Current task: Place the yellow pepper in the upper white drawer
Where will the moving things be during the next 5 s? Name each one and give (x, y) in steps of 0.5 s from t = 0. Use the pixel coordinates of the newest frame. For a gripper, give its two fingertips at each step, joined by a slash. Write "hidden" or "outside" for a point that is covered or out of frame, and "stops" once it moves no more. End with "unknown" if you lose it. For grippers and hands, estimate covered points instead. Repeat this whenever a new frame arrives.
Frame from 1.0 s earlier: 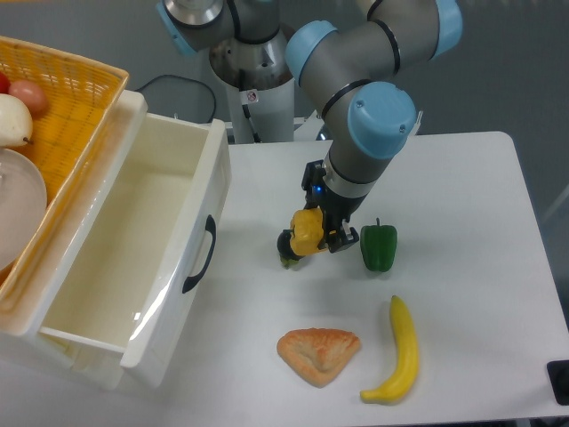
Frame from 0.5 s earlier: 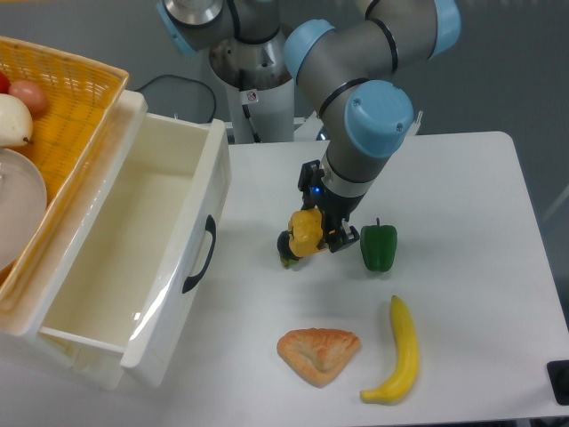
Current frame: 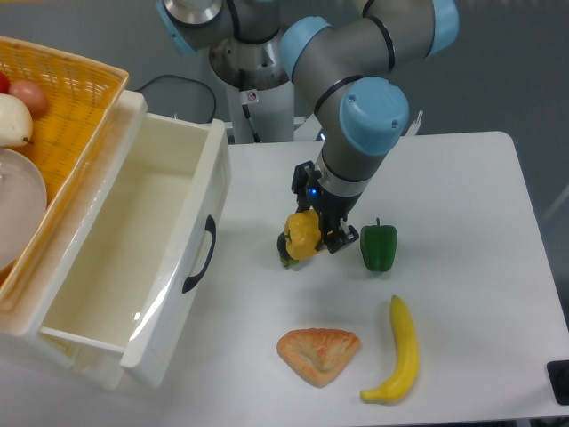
yellow bell pepper: (303, 234) (303, 227) (285, 208) (253, 184) (214, 177) (185, 176) (167, 180) (155, 190) (152, 205) (167, 222) (155, 232)
gripper: (310, 233)/(307, 229) (313, 227)/(310, 222) (294, 204)/(290, 200) (259, 183)/(253, 180) (214, 175)/(208, 172) (187, 175)/(180, 171) (171, 179)/(163, 175) (165, 194)/(147, 181) (174, 206)/(131, 175) (175, 208)/(125, 170) (222, 227)/(170, 190)

